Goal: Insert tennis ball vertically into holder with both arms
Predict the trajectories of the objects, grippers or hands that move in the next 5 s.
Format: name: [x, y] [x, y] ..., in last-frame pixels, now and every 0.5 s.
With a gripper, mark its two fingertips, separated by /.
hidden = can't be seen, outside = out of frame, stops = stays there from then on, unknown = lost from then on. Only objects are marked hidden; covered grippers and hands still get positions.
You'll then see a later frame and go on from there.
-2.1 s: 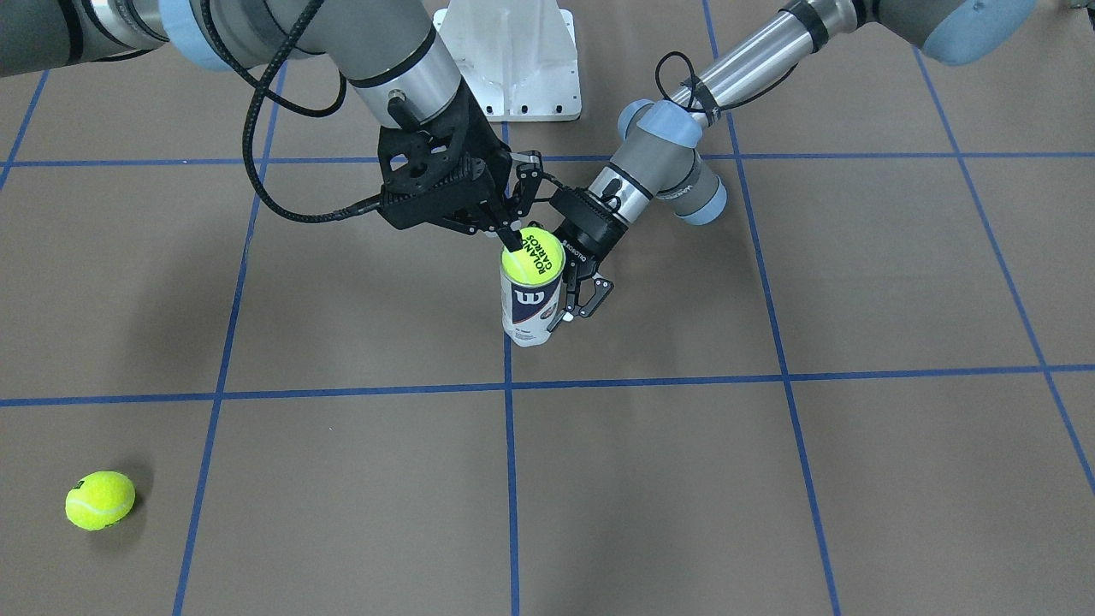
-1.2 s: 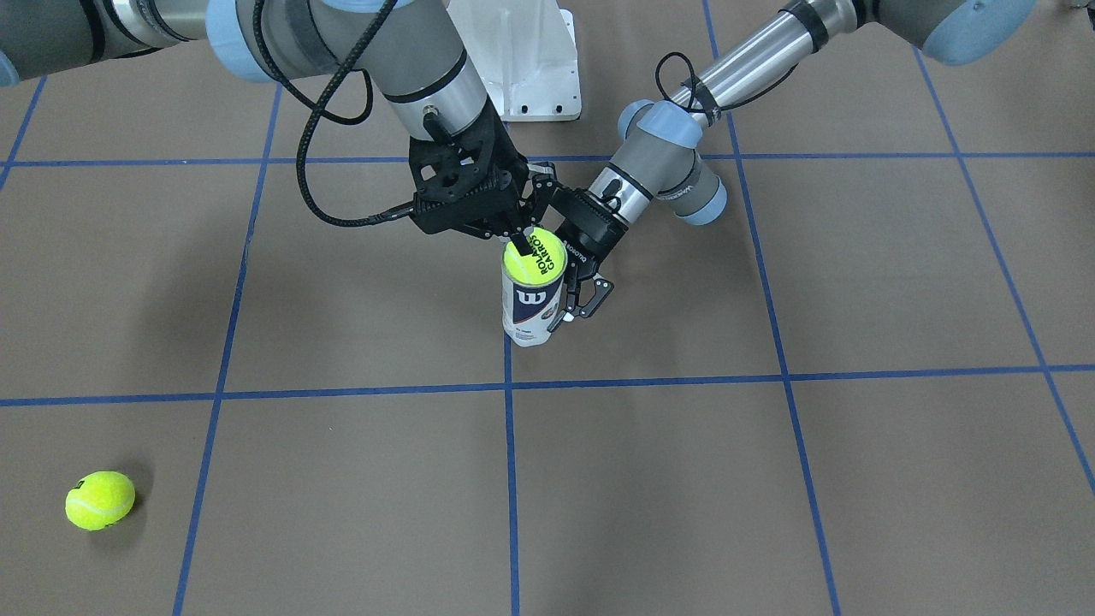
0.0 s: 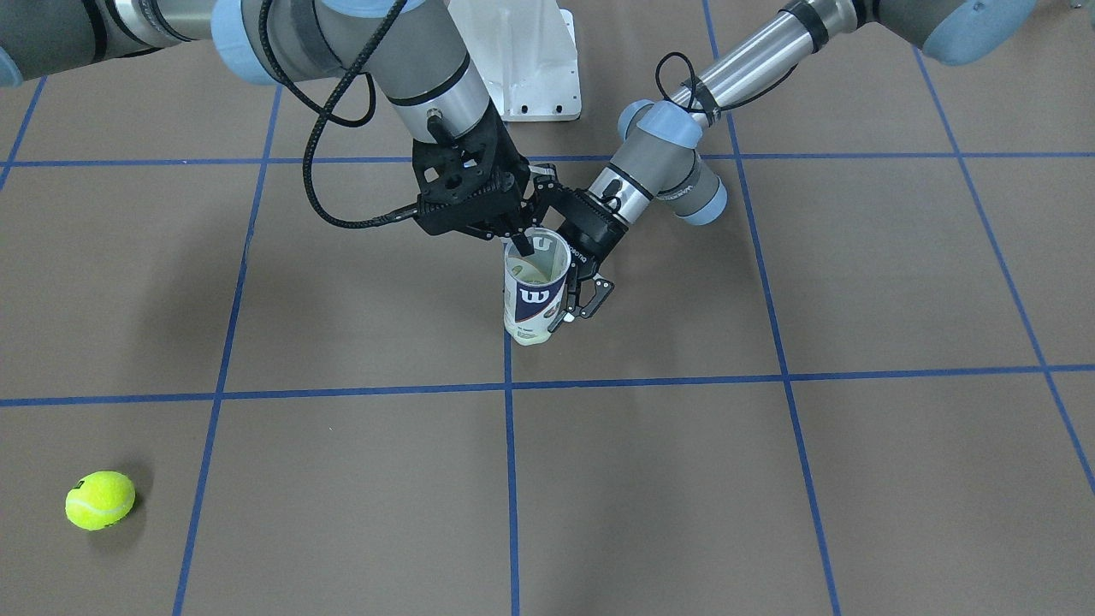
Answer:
robot's right gripper: [531, 253]/[529, 254] [551, 244]/[510, 256] [516, 244]/[438, 263] [308, 324]/[217, 331] [114, 422]/[19, 439] [87, 464]/[2, 486] [106, 469]/[24, 491] [122, 475]/[43, 500] [129, 492]/[51, 516] [140, 498]/[62, 523] [140, 494]/[63, 518]

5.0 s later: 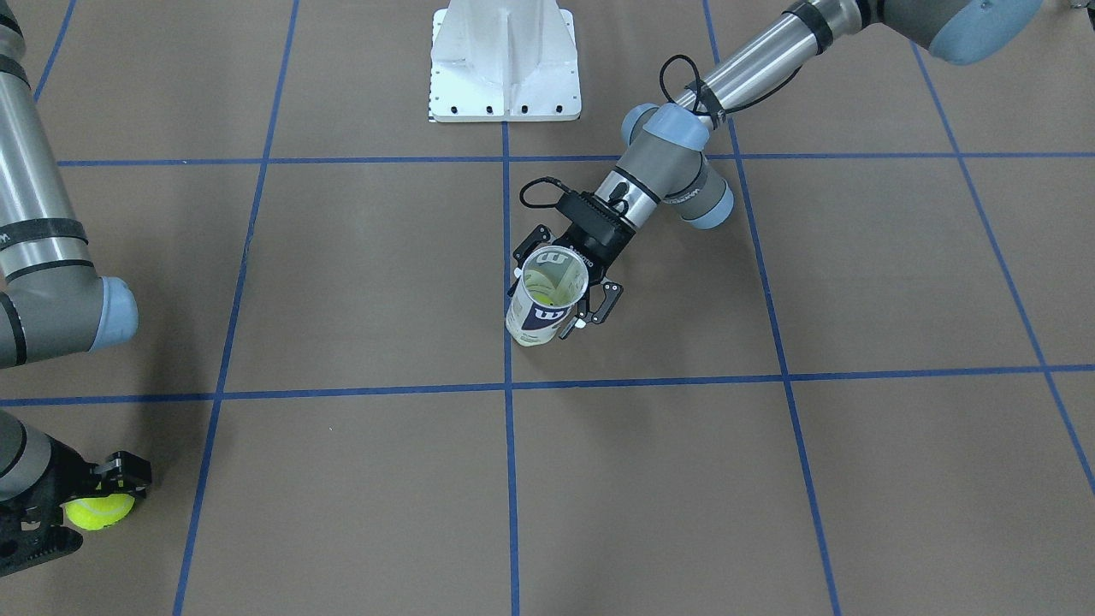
yellow tennis ball: [99, 501] [98, 508] [104, 510] [221, 462] [338, 413] [454, 364] [478, 337] [503, 309] [528, 282] [526, 276] [530, 265]
white and navy ball can: [546, 296] [548, 297] [549, 298] [539, 294] [530, 291] [520, 287] [524, 287] [527, 287] stops
robot's left gripper: [558, 336]/[512, 297] [559, 337]/[512, 298] [559, 337]/[512, 298] [555, 334]/[509, 295] [541, 330]/[495, 290] [538, 329]/[492, 289] [541, 331]/[495, 292] [544, 333]/[498, 293] stops
robot's right gripper: [140, 494]/[63, 518] [135, 502]/[79, 520] [168, 507]/[109, 525] [265, 486]/[206, 498] [356, 437]/[299, 448] [493, 368]/[435, 378] [572, 308]/[515, 320] [577, 283]/[522, 295] [563, 283]/[510, 294] [560, 281]/[507, 292] [566, 264]/[514, 276]

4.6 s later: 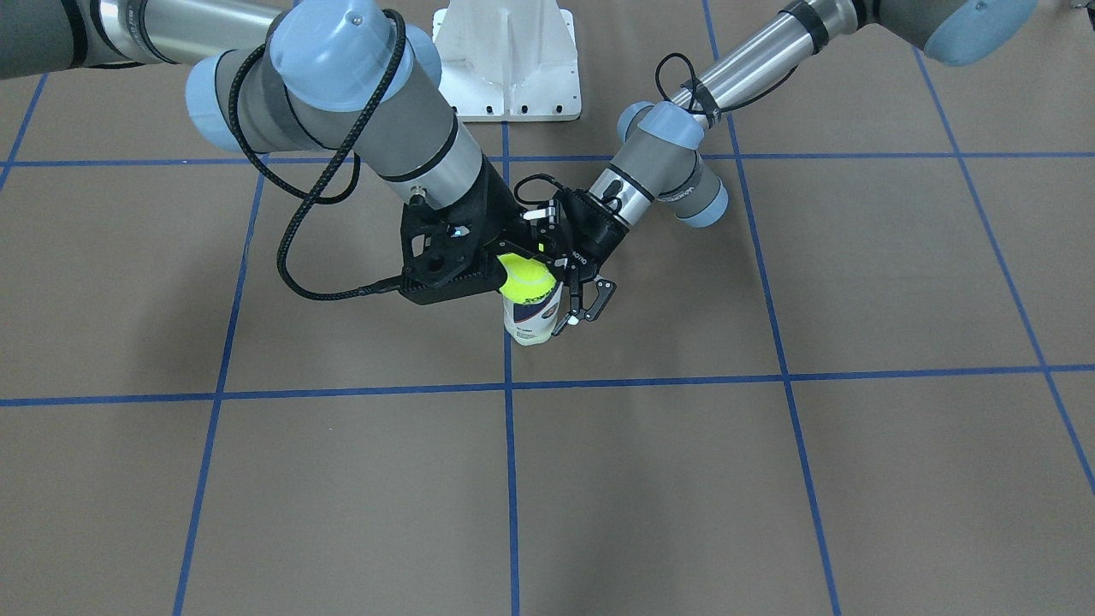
robot's left gripper: [551, 333]/[505, 293] [552, 333]/[506, 293] [553, 334]/[507, 294] [553, 334]/[507, 295] [553, 335]/[507, 296] [555, 333]/[509, 294] [583, 310]/[538, 269] [622, 288]/[579, 246] [733, 353]/[672, 317] [861, 396]/[787, 372] [1020, 417]/[941, 396]
robot's right gripper: [560, 278]/[508, 290] [567, 263]/[515, 275] [565, 259]/[514, 271] [569, 238]/[497, 255] [571, 233]/[499, 252] [565, 232]/[494, 250] [556, 234]/[485, 251] [504, 253]/[433, 267] [340, 322]/[267, 332] [149, 396]/[71, 403] [18, 416]/outside

